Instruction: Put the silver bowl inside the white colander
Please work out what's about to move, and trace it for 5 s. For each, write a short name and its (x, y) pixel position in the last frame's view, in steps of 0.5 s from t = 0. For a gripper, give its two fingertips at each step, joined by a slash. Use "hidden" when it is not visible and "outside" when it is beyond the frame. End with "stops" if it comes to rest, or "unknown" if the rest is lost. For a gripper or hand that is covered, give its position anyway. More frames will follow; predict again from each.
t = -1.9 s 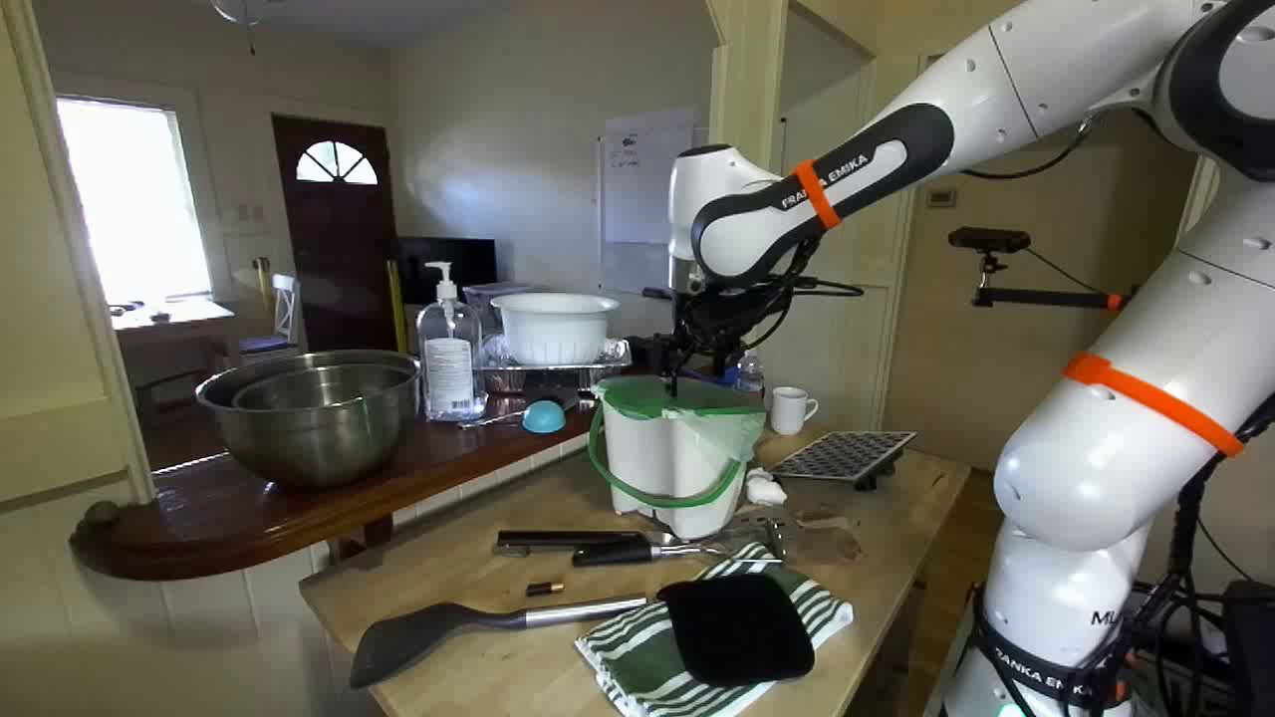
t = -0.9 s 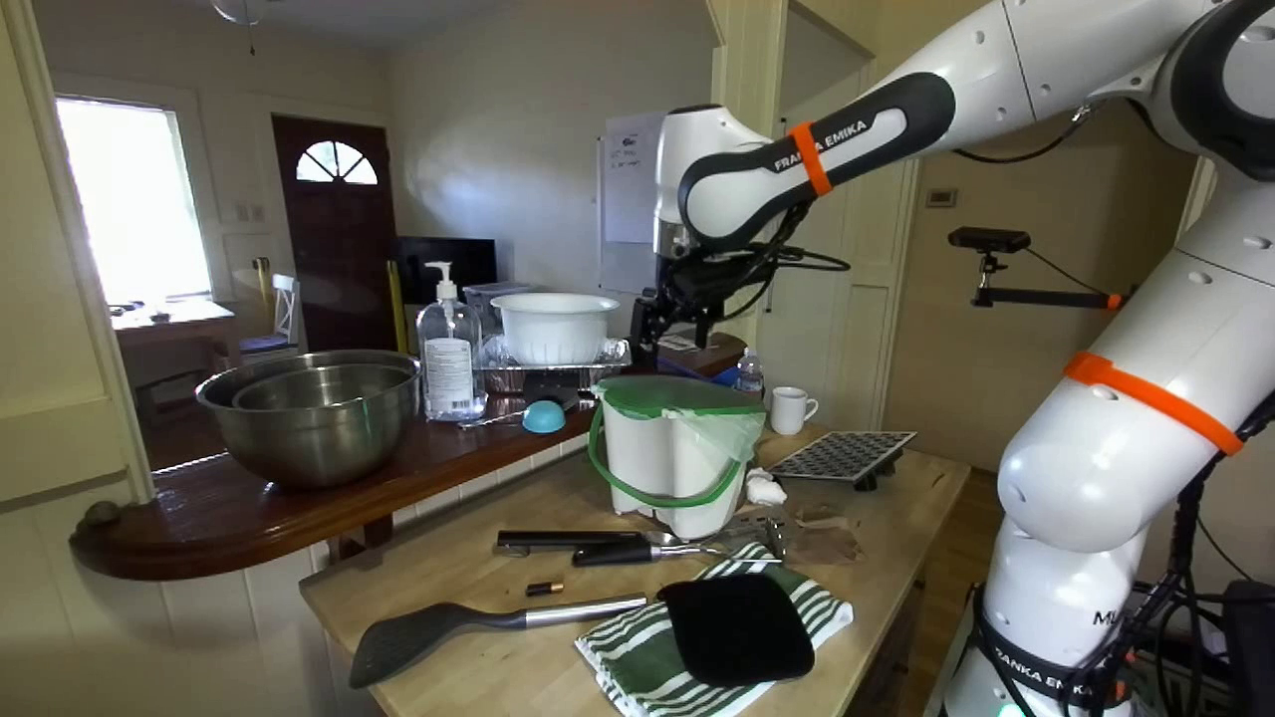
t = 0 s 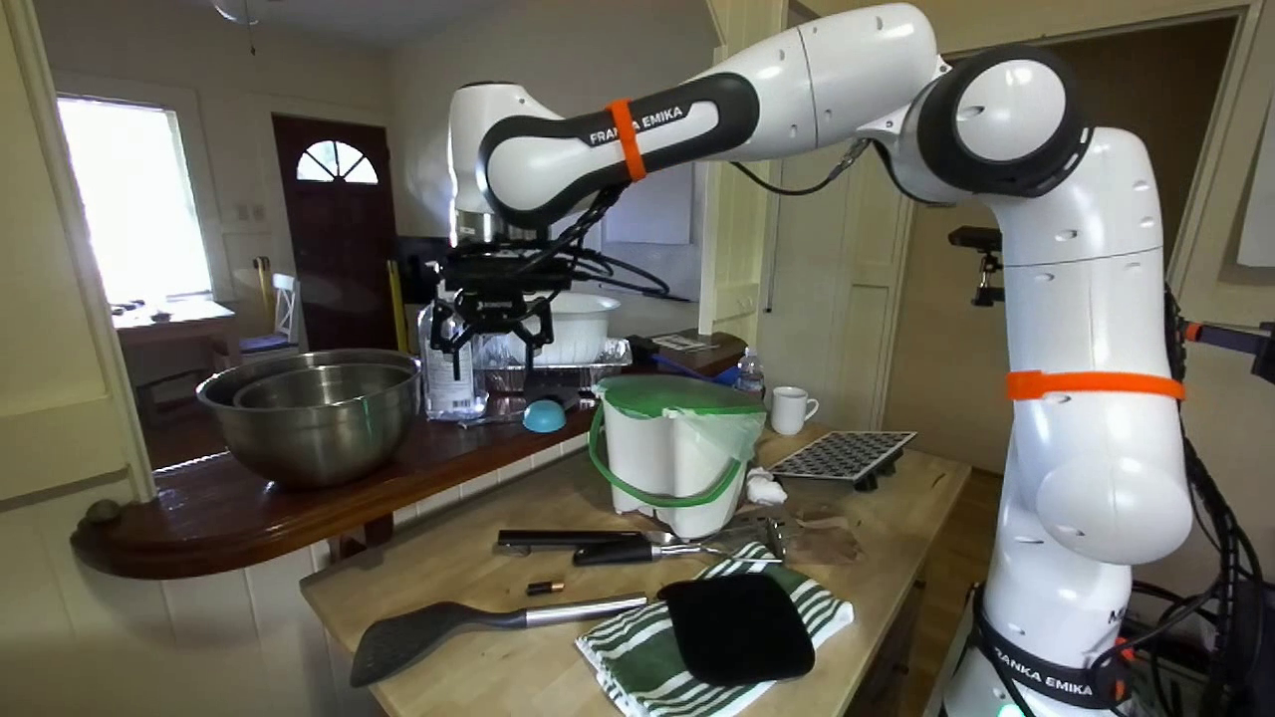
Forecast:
silver bowl: (309, 416) (309, 416) (309, 416) (309, 416) (306, 417) (296, 419) (293, 408) (306, 333) (350, 203) (434, 150) (500, 178)
gripper: (528, 372)/(463, 377) (520, 363)/(455, 365) (449, 342)/(383, 327) (423, 382)/(356, 366) (422, 399)/(360, 385) (411, 410)/(386, 406) (408, 407)/(397, 406) (419, 335)/(408, 332) (450, 210)/(440, 205) (532, 152)/(523, 147) (565, 180)/(557, 176)

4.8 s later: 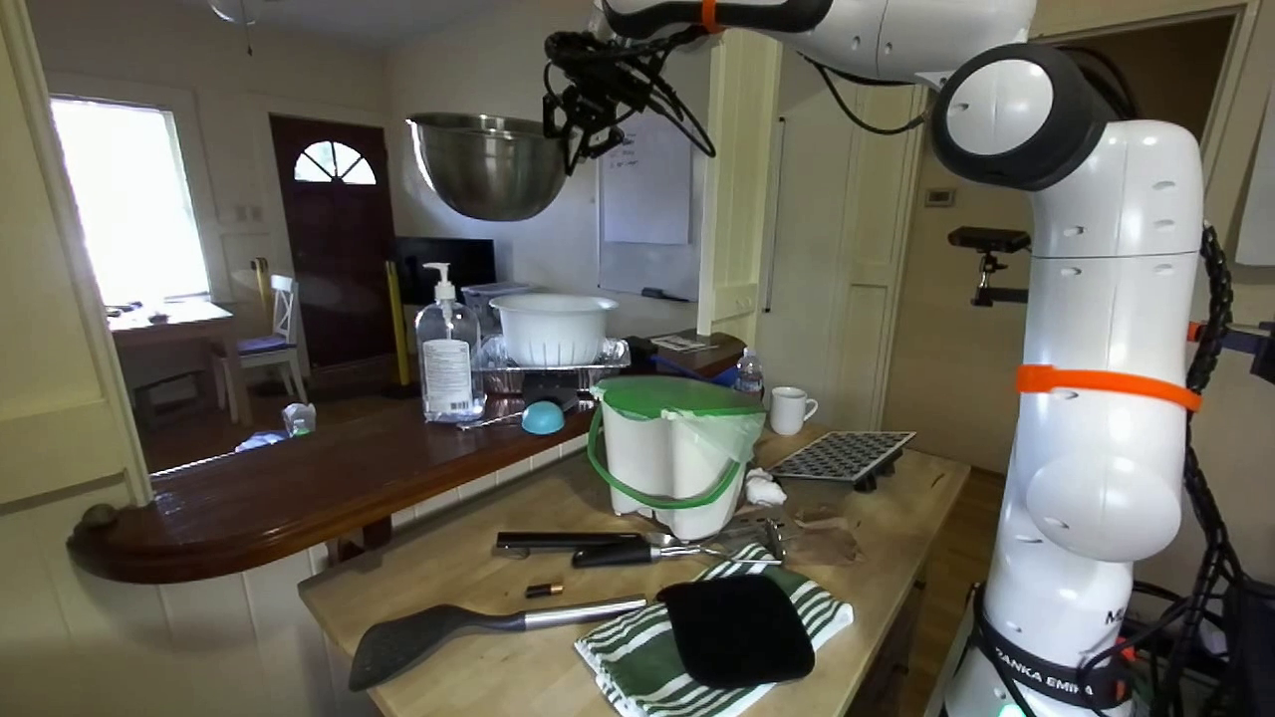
silver bowl: (490, 163) (515, 199) (540, 234) (559, 266) (554, 280) (547, 292) (545, 298) stops
gripper: (570, 173)/(562, 169) (571, 206)/(563, 203) (613, 256)/(607, 253) (618, 268)/(612, 266) (612, 283)/(606, 280) (604, 300)/(598, 297) (605, 305)/(599, 302) (599, 299)/(585, 289) (607, 279)/(574, 256) (643, 225)/(597, 206) (690, 153)/(639, 133)

